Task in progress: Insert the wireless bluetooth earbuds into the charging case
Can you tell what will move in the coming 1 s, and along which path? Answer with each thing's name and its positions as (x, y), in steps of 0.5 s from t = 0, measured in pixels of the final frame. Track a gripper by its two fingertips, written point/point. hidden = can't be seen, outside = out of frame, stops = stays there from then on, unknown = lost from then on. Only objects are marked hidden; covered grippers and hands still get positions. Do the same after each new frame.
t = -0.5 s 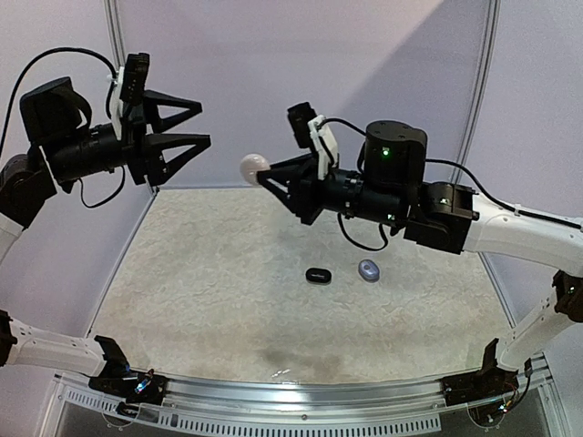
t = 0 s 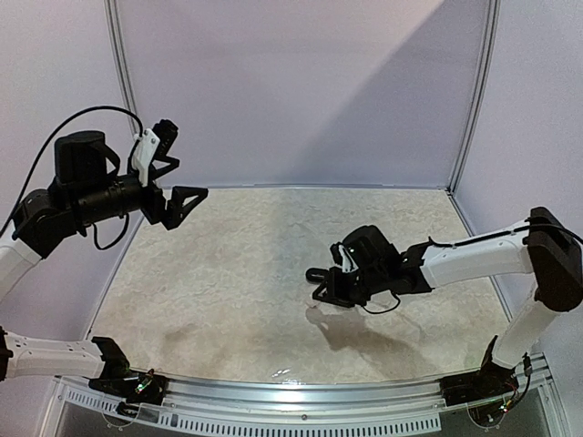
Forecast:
robot's left gripper: (179, 164)/(207, 193) (173, 185)/(202, 209) (158, 239)/(188, 246)
robot's right gripper: (314, 295)/(320, 297) (308, 305)/(316, 310) (322, 267)/(352, 277)

